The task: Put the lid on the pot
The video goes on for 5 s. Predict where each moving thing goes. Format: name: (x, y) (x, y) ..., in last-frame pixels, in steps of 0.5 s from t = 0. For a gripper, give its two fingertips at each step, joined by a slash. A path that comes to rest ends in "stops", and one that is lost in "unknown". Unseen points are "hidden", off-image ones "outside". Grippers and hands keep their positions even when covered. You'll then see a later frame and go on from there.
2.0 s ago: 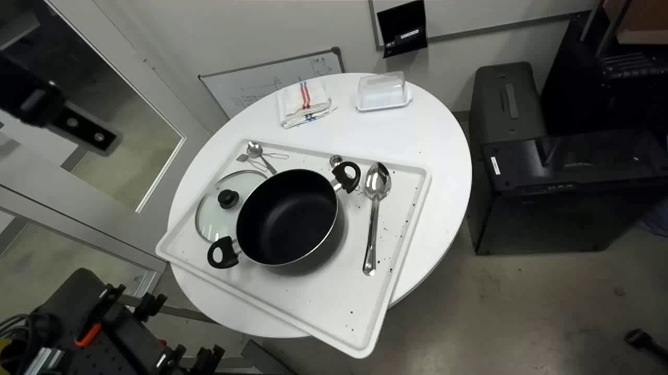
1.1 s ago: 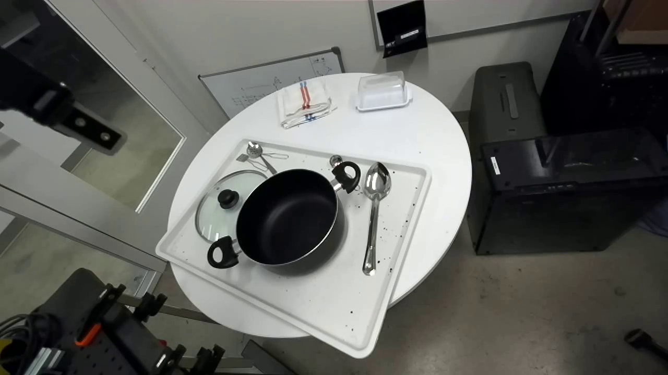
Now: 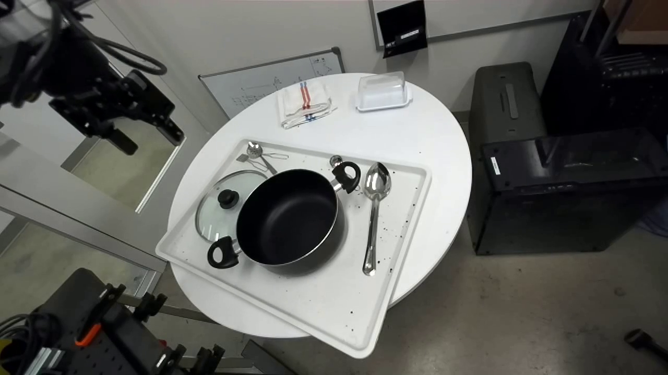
glass lid with black knob: (235, 208) (235, 208) (235, 208) (235, 208) (235, 208) (235, 208) (235, 208) (234, 205) (233, 203) (224, 192) (210, 183)
gripper: (182, 143)/(139, 152) (205, 150)/(166, 164) (220, 169)/(186, 186) (230, 185)/(199, 203) (236, 190)/(208, 208) (242, 190)/(216, 207) (242, 187)/(218, 204) (237, 192)/(224, 202) (235, 190)/(222, 199) (227, 177)/(213, 187) (211, 167)/(196, 178)

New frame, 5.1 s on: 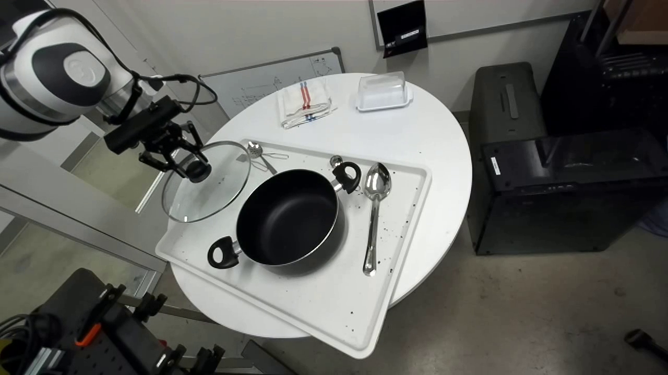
glass lid with black knob: (206, 181) (212, 185) (236, 195) (260, 206) (271, 209) (281, 211) (284, 213) stops
gripper: (207, 165)/(192, 176) (214, 167)/(196, 178) (238, 178)/(218, 188) (263, 188)/(242, 196) (274, 196)/(253, 204) (283, 197)/(263, 204) (286, 201)/(266, 207) (287, 200)/(268, 206) stops

